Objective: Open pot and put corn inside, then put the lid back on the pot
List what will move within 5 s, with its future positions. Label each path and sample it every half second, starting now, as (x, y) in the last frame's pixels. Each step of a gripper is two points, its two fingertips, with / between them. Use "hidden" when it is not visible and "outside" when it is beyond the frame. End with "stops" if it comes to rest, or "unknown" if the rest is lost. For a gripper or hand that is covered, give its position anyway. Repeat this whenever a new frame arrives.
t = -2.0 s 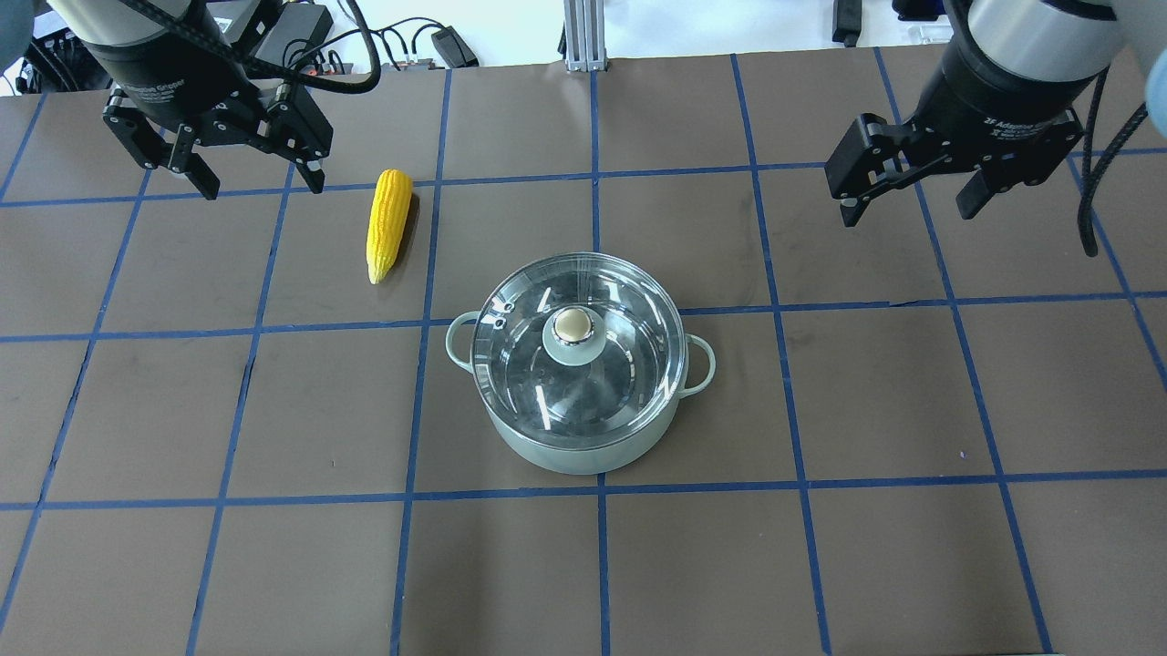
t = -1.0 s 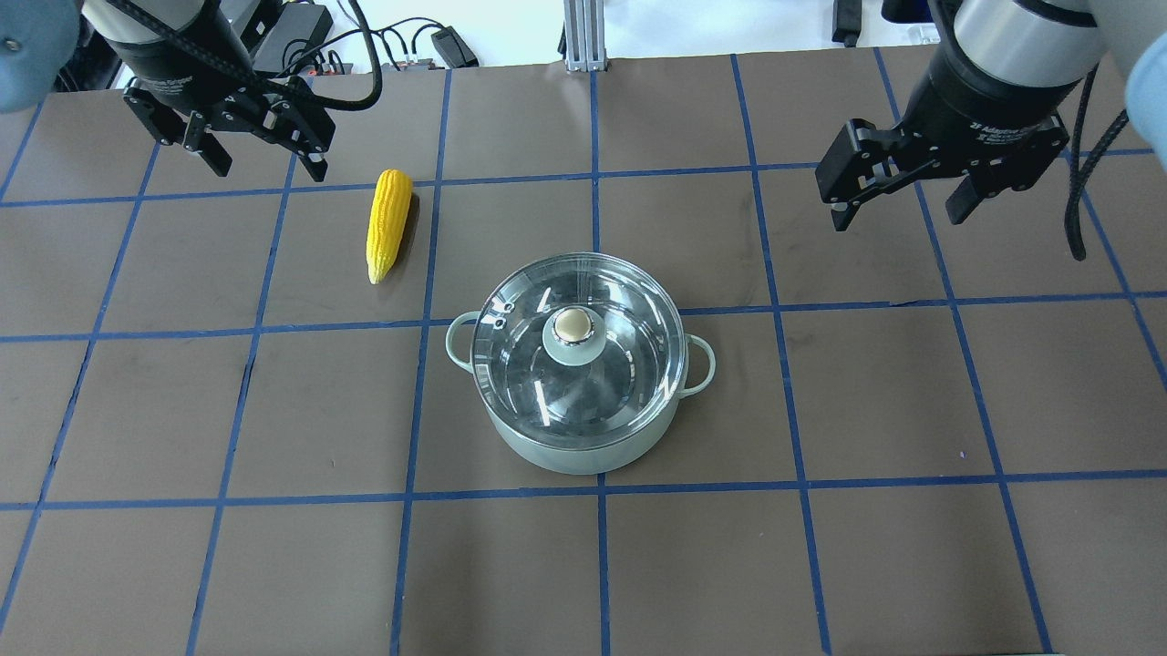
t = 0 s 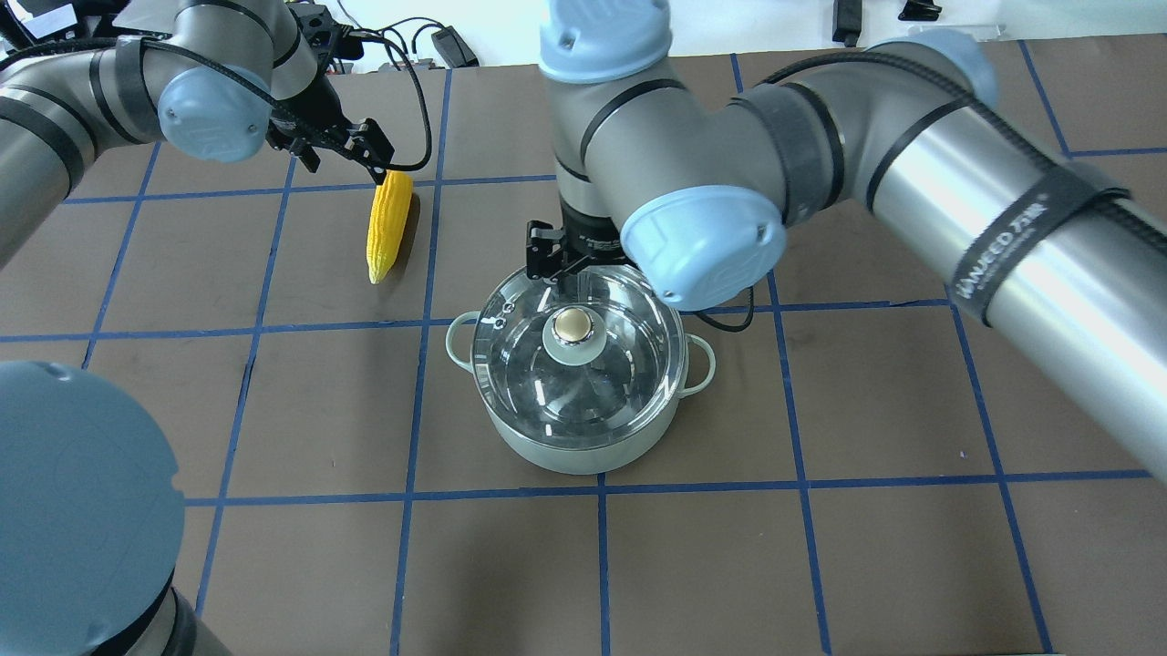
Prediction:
yellow corn cob: (388, 226) (388, 226) (388, 226) (388, 226) (378, 221) (350, 193) (397, 205) (487, 240) (525, 280) (538, 316) (554, 328)
glass pot lid with knob: (578, 348) (578, 348) (578, 348) (578, 348) (590, 337) (691, 300) (757, 283) (804, 278) (820, 277) stops
robot's left gripper: (318, 166)/(379, 177) (328, 189)/(386, 198) (350, 207)/(404, 214) (362, 221)/(411, 227) (377, 226)/(401, 228) (359, 209)/(383, 209) (363, 194)/(367, 194) (489, 232)/(494, 232) (540, 308)/(544, 308) (562, 344)/(567, 344) (565, 351)/(574, 351)
robot's right gripper: (571, 287)/(656, 287) (543, 320)/(623, 319) (538, 325)/(613, 325) (554, 329)/(596, 329) (557, 315)/(600, 316) (633, 271)/(682, 273) (780, 244)/(837, 246) (794, 243)/(851, 246) (796, 244)/(853, 246) stops

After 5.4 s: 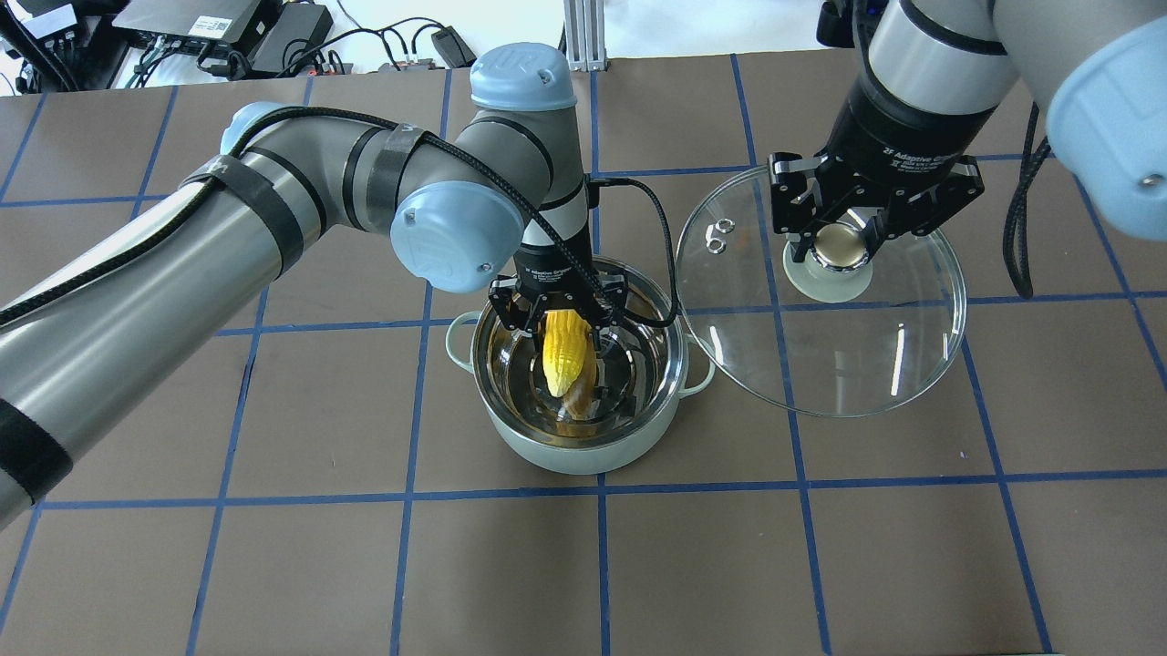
yellow corn cob: (565, 337) (565, 348) (565, 360) stops
glass pot lid with knob: (822, 288) (781, 293) (739, 298) (659, 309) (593, 331) (577, 347) stops
robot's left gripper: (539, 345)/(596, 343) (512, 326)/(590, 321) (363, 234)/(447, 224) (232, 198)/(326, 194) (220, 179)/(317, 175) (234, 182)/(331, 176) (244, 206)/(339, 201) (237, 202)/(333, 200) stops
robot's right gripper: (797, 255)/(855, 257) (797, 256)/(855, 258) (770, 269)/(826, 271) (611, 279)/(658, 282) (561, 308)/(605, 311) (553, 326)/(595, 328) (554, 329)/(596, 330) (555, 329)/(597, 331) (555, 330)/(597, 331) (548, 328)/(604, 329) (535, 322)/(615, 324)

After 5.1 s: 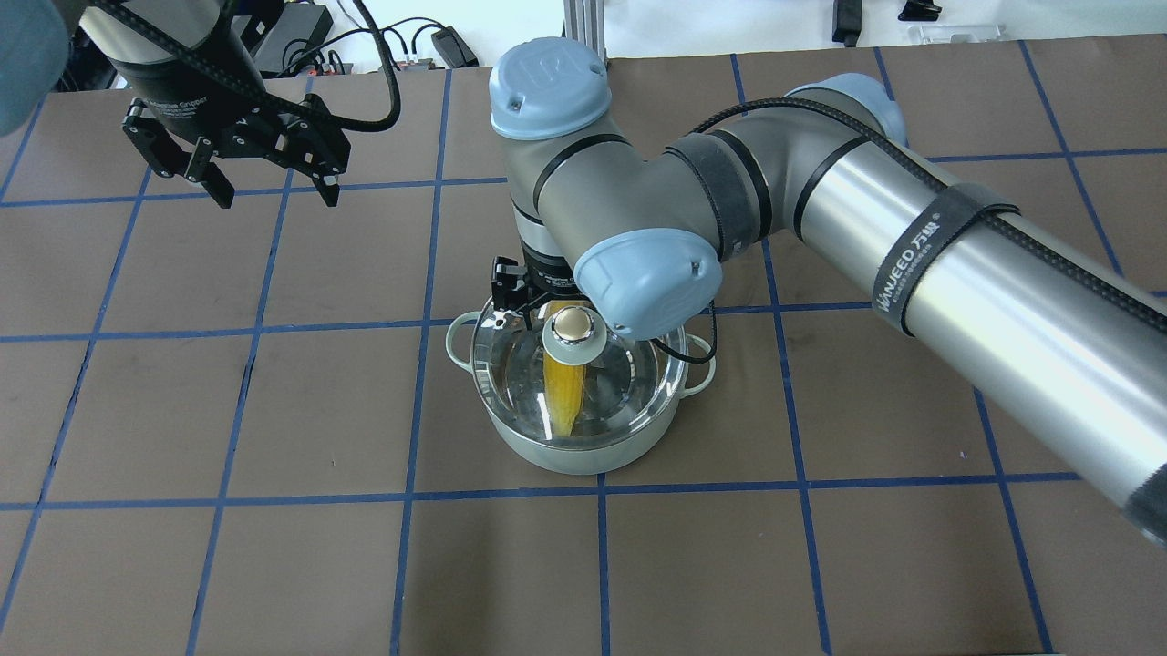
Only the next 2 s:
robot's right gripper: (534, 322)/(615, 324) (547, 305)/(629, 307) (652, 254)/(749, 259) (767, 232)/(875, 239) (772, 234)/(881, 240)

